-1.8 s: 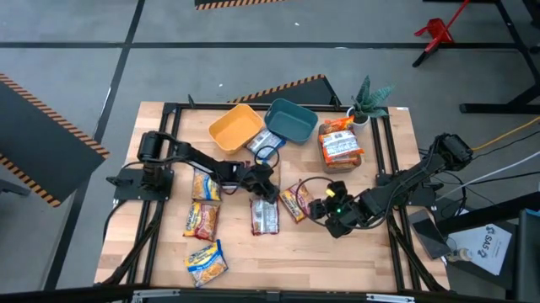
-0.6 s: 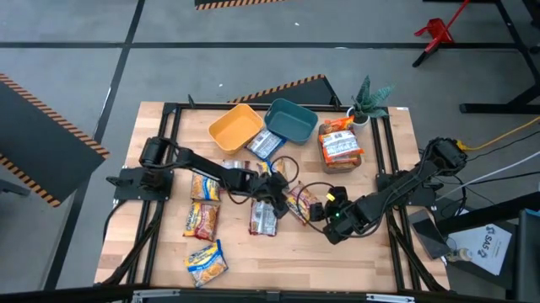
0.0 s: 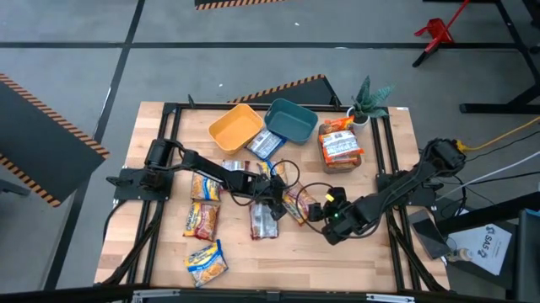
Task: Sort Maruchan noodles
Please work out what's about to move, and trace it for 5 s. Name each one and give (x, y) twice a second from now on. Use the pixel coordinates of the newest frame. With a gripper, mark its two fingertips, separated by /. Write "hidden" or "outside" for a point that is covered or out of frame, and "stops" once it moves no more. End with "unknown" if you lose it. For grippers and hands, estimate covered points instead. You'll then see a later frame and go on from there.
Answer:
red Maruchan noodle packet: (300, 203) (296, 204) (294, 205) (292, 206) (286, 162) (281, 119) (300, 114) (307, 117) (307, 121) stops
robot's left gripper: (283, 200)/(283, 200) (281, 199)/(281, 199) (281, 199)/(281, 199) (280, 200)/(280, 200) (274, 184)/(274, 184) (251, 155)/(251, 155) (246, 158)/(246, 158) (245, 156)/(245, 156) (245, 156)/(245, 156) (245, 156)/(245, 156) (244, 166)/(244, 166)
robot's right gripper: (309, 207)/(322, 207) (303, 208)/(316, 210) (294, 202)/(304, 204) (290, 206)/(294, 206) (282, 201)/(286, 202) (280, 127)/(285, 127) (299, 108)/(305, 109) (299, 121)/(304, 122) (304, 122)/(310, 123) (304, 120)/(313, 121) (296, 118)/(309, 115)

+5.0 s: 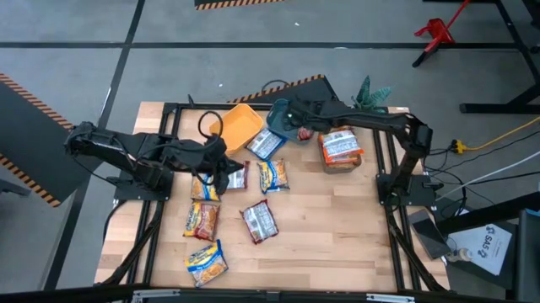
red Maruchan noodle packet, label side up: (260, 221) (260, 221) (260, 221) (260, 220) (261, 215) (261, 213) (260, 213) (259, 214) (262, 191) (278, 133) hidden
robot's left gripper: (244, 166)/(244, 166) (237, 206)/(238, 210) (249, 217)/(252, 221) (247, 223)/(251, 227) (248, 218)/(252, 222) (248, 218)/(252, 221) (248, 216)/(252, 220) (249, 216)/(253, 219) (250, 226)/(252, 228) (244, 193)/(243, 194) (243, 193)/(243, 194)
robot's right gripper: (296, 118)/(309, 115) (273, 202)/(283, 196) (274, 213)/(282, 211) (274, 213)/(282, 211) (270, 213)/(278, 209) (268, 209)/(274, 202) (262, 216)/(268, 209) (262, 215)/(264, 212) (256, 206)/(259, 203) (271, 132)/(276, 131) (295, 115)/(299, 116)

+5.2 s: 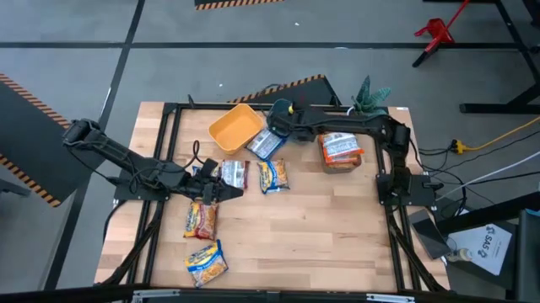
robot's left gripper: (243, 192)/(243, 194) (243, 192)/(243, 194) (243, 194)/(243, 196) (232, 185)/(236, 189) (232, 182)/(236, 185) (223, 176)/(226, 177) (224, 177)/(226, 178) (222, 179)/(225, 180) (221, 179)/(224, 179) (221, 179)/(224, 179) (214, 179)/(216, 180)
robot's right gripper: (296, 119)/(300, 119) (298, 123)/(302, 124) (296, 125)/(308, 125) (295, 118)/(311, 116) (275, 160)/(289, 154) (264, 172)/(278, 166) (249, 182)/(263, 178) (241, 180)/(255, 178) (237, 183)/(250, 181) (238, 175)/(250, 174) (228, 177)/(240, 179)

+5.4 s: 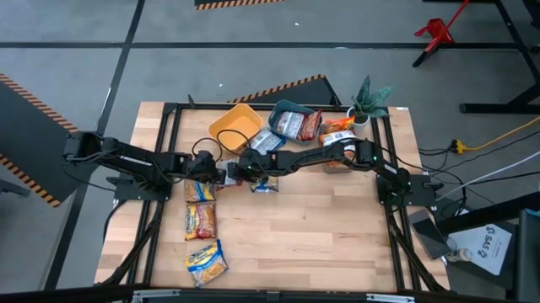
red Maruchan noodle packet, label side up: (229, 173) (232, 173) (238, 166) (269, 117) (284, 109) (287, 115) (290, 119) stops
red Maruchan noodle packet: (201, 221) (201, 221) (201, 221) (201, 221) (201, 221) (201, 221) (201, 221) (201, 221) (201, 221) (219, 224) (231, 226)
robot's left gripper: (215, 179)/(218, 179) (220, 180)/(223, 181) (227, 160)/(229, 161) (217, 139)/(219, 140) (215, 138)/(216, 139) (215, 137)/(216, 138) (210, 146)/(212, 147) (206, 200)/(208, 201) (191, 220)/(194, 221) (226, 225)/(229, 225) (235, 216)/(238, 216)
robot's right gripper: (233, 177)/(240, 178) (236, 178)/(238, 179) (243, 167)/(244, 167) (280, 115)/(282, 115) (287, 116)/(288, 117) (290, 120)/(292, 121) (298, 117)/(312, 117) (293, 149)/(306, 141) (298, 171)/(310, 158) (304, 179)/(314, 165) (294, 184)/(305, 171)

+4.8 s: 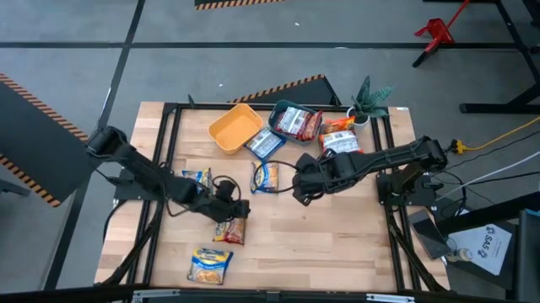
red Maruchan noodle packet: (231, 226) (230, 226) (230, 226) (230, 226) (231, 226) (230, 226) (230, 226) (230, 226) (230, 227) (234, 226) (246, 191)
robot's left gripper: (248, 212)/(250, 212) (218, 224)/(221, 224) (215, 224)/(217, 224) (221, 223)/(221, 223) (220, 224)/(220, 224) (218, 224)/(218, 224) (218, 225)/(218, 225) (218, 225)/(218, 225) (218, 225)/(218, 225) (222, 223)/(222, 223) (224, 224)/(224, 224)
robot's right gripper: (302, 181)/(313, 168) (280, 196)/(292, 186) (271, 209)/(282, 205) (271, 208)/(282, 204) (265, 211)/(276, 207) (249, 219)/(258, 218) (242, 221)/(251, 220) (234, 216)/(244, 216) (234, 221)/(244, 221) (234, 220)/(243, 219) (236, 221)/(238, 221)

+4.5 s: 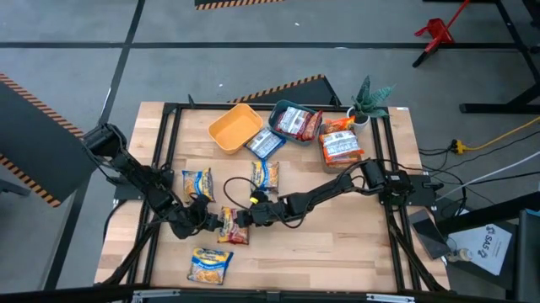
red Maruchan noodle packet: (234, 226) (246, 191) (257, 157) (269, 123) (285, 117) (293, 115) stops
robot's left gripper: (222, 223)/(222, 223) (224, 224)/(224, 224) (225, 211)/(225, 211) (223, 198)/(223, 198) (223, 191)/(223, 191) (225, 184)/(225, 184) (224, 184)/(224, 184) (216, 181)/(216, 181) (198, 175)/(198, 175) (207, 188)/(207, 188) (191, 174)/(191, 174)
robot's right gripper: (234, 220)/(243, 219) (236, 221)/(238, 221) (232, 199)/(235, 199) (270, 121)/(273, 121) (296, 108)/(300, 109) (295, 111)/(302, 112) (304, 108)/(316, 108) (299, 113)/(310, 112) (293, 121)/(305, 119) (292, 139)/(302, 135) (294, 142)/(305, 138)

